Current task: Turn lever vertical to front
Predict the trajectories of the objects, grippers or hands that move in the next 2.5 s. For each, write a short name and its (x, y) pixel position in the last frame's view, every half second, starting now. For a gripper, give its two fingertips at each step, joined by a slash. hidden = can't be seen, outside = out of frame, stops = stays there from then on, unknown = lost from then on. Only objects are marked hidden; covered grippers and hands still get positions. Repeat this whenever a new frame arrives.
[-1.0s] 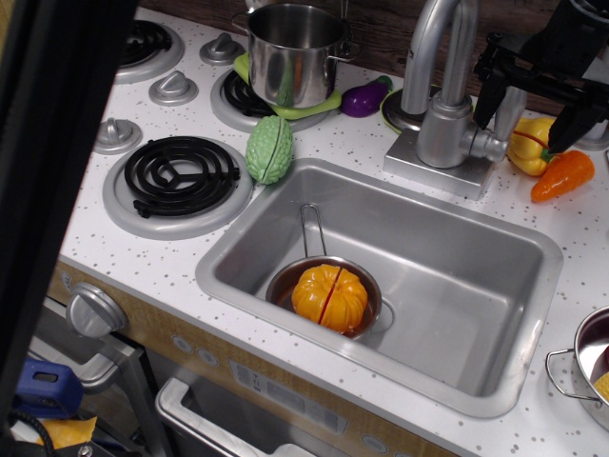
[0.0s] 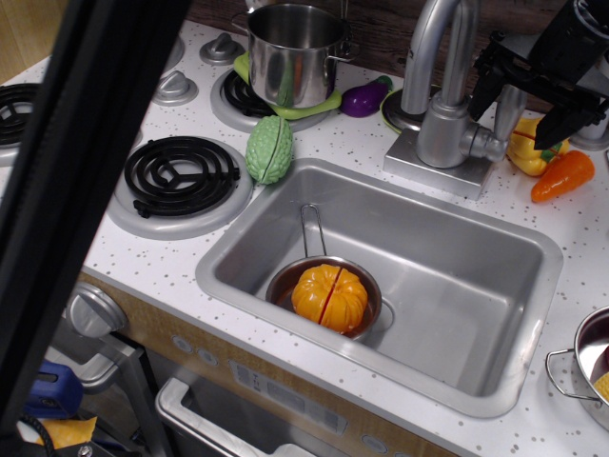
silver faucet lever: (504, 120) (504, 118) (504, 120) (501, 125) (494, 138) (492, 143)
black robot gripper: (473, 119)/(539, 149) (478, 100)/(540, 129) (482, 102)/(526, 121) (485, 122)/(522, 132) (475, 150)/(513, 156) (473, 158)/(511, 163)

